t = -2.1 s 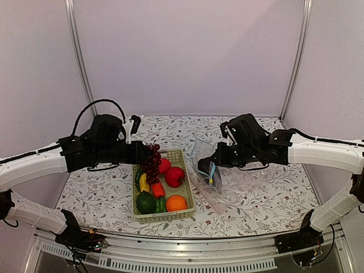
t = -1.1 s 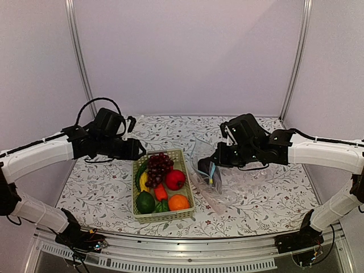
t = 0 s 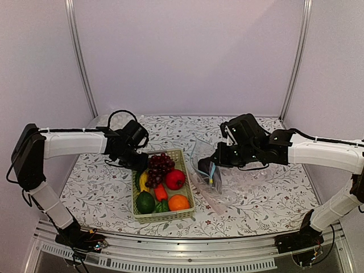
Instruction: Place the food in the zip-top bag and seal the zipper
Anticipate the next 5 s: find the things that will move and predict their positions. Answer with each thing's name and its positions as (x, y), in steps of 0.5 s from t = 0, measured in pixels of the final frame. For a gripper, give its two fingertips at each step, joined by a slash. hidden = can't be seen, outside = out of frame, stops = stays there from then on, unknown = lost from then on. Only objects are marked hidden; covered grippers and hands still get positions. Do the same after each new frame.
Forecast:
green cucumber: (140, 175) (140, 172) (142, 151) (173, 143) (195, 134) (197, 140) (198, 156) (196, 157) (196, 157) (198, 159) (199, 160)
dark green avocado: (146, 202) (145, 202) (142, 197) stops
dark purple eggplant: (209, 172) (209, 172) (208, 170) (204, 167) (203, 168) (205, 169) (211, 171) (209, 170) (210, 170) (214, 171) (204, 173)
orange fruit: (178, 203) (177, 202) (172, 196) stops
robot's left gripper: (139, 166)/(145, 168) (139, 166)/(142, 167) (131, 140)/(136, 140) (173, 140)/(176, 141) (191, 125)/(196, 126) (194, 133)/(198, 134) (192, 150)/(198, 152) (188, 152)/(202, 155) (171, 153)/(187, 152) (185, 161)/(185, 161) (190, 158)/(190, 158)

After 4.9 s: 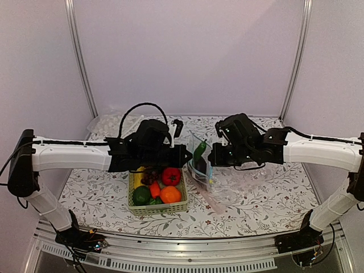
green cucumber: (198, 160) (201, 162) (199, 163) (200, 163) (202, 164) (204, 164) (202, 161) (201, 162) stops
dark purple eggplant: (202, 172) (207, 175) (207, 176) (208, 179) (215, 183) (216, 184) (213, 182) (213, 182) (215, 180) (215, 176) (212, 173)
robot's left gripper: (191, 156)/(191, 156) (180, 155)/(198, 157) (178, 143)/(199, 143) (182, 145)/(200, 144) (180, 151)/(195, 151) (178, 143)/(197, 142) (186, 152)/(203, 150) (192, 151)/(203, 150) (195, 152)/(199, 151) (196, 153)/(200, 154) (198, 152)/(202, 153)
robot's right gripper: (209, 158)/(210, 158) (209, 159)/(209, 159) (207, 159)/(207, 159) (207, 159)/(207, 159) (208, 159)/(208, 159) (210, 161)/(211, 161) (209, 158)/(209, 158) (207, 158)/(207, 158) (211, 157)/(212, 157) (222, 148)/(223, 148) (216, 143)/(216, 143)

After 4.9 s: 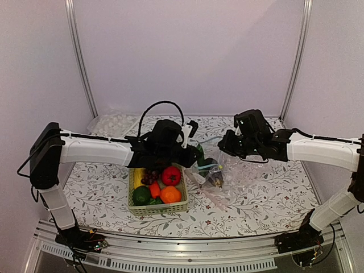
green cucumber: (201, 164) (199, 165) (197, 165) (197, 167) (197, 169) (198, 171) stops
clear zip-top bag: (217, 172) (215, 174) (214, 174) (213, 175) (212, 176) (212, 177) stops
dark purple eggplant: (213, 173) (210, 174) (209, 175) (208, 177) (205, 180) (203, 182) (202, 183) stops
robot's left gripper: (197, 154)/(201, 155) (187, 152)/(203, 155) (179, 148)/(198, 148) (187, 158)/(189, 158) (189, 153)/(189, 153) (181, 147)/(196, 146) (147, 156)/(165, 155) (134, 182)/(150, 183) (136, 188)/(153, 190) (134, 189)/(153, 193) (137, 192)/(154, 199)
robot's right gripper: (220, 144)/(220, 144) (210, 147)/(210, 147) (210, 149)/(211, 149) (210, 151)/(211, 151) (214, 171)/(214, 171) (214, 172)/(214, 172) (212, 169)/(213, 169) (210, 167)/(211, 167) stops

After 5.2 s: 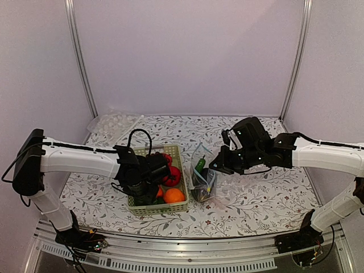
green cucumber: (197, 172) (197, 172) (197, 173) (197, 173) (197, 173) (198, 175) (198, 176) (199, 176) (201, 177) stops
dark green avocado: (143, 197) (143, 188) (160, 163) (191, 151) (198, 157) (198, 169) (200, 178) (202, 180) (205, 181) stops
dark purple eggplant: (202, 184) (202, 184) (202, 184) (204, 186) (205, 186) (208, 187) (210, 187) (212, 187) (216, 188) stops
robot's left gripper: (137, 193)/(152, 199) (136, 182)/(149, 186) (147, 155)/(160, 157) (188, 150)/(199, 150) (192, 152)/(204, 153) (191, 162)/(203, 163) (192, 170)/(207, 172) (184, 154)/(205, 156) (168, 156)/(186, 157) (143, 189)/(155, 188) (148, 191)/(161, 188)

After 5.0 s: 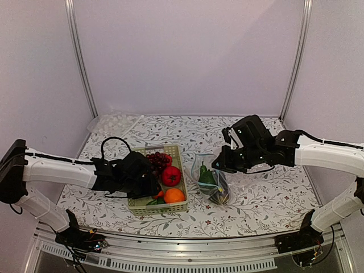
dark red grape bunch: (154, 167) (154, 167) (154, 167) (164, 167) (159, 176) stops
green cucumber: (204, 177) (203, 177) (203, 177) (202, 177) (200, 177) (198, 177) stops
dark green avocado: (207, 181) (206, 181) (206, 181) (206, 181) (203, 181) (202, 181) stops
carrot with green leaves: (156, 188) (157, 188) (154, 187) (145, 181) (133, 165) (168, 165) (162, 165) (160, 182) stops
red tomato: (171, 176) (171, 176) (171, 176) (172, 182) (173, 187) stops
orange fruit: (174, 197) (174, 197) (172, 197) (159, 198) (152, 198) (156, 198) stops
robot's left gripper: (148, 191)/(161, 189) (147, 192)/(161, 189) (148, 190)/(159, 188) (142, 179)/(151, 177) (133, 165)/(138, 164) (166, 167)/(171, 164) (161, 163)/(168, 161) (156, 182)/(166, 181) (145, 175)/(162, 172) (134, 171)/(149, 170) (137, 170)/(149, 170)
robot's right gripper: (213, 165)/(213, 166) (212, 166)/(212, 166) (211, 166)/(211, 166) (211, 166)/(211, 166) (209, 165)/(209, 165) (208, 166)/(208, 166) stops

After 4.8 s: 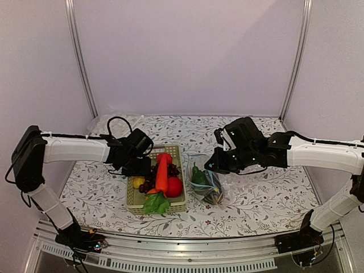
yellow corn cob: (140, 176) (140, 174) (140, 173) (141, 173) (138, 160) (164, 150) (190, 174) (194, 173) (197, 170) stops
robot's left gripper: (137, 171)/(150, 171) (136, 168)/(146, 169) (136, 169)/(147, 170) (138, 170)/(148, 171) (134, 156)/(142, 156) (158, 145)/(165, 142) (188, 171)/(193, 166) (192, 174)/(197, 169) (192, 165)/(196, 159) (195, 165)/(199, 160) (191, 170)/(202, 160)

